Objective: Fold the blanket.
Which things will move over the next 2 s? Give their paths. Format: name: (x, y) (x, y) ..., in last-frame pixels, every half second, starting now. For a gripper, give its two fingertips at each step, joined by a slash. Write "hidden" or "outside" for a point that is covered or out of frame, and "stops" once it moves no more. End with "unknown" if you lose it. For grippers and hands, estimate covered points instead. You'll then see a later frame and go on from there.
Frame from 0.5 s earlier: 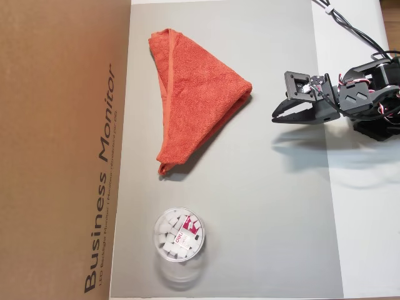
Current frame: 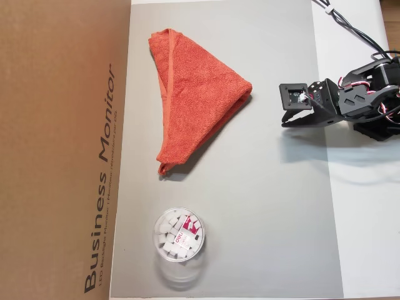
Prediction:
gripper: (282, 123)/(282, 123) (293, 123)/(293, 123) (300, 119)/(300, 119) stops

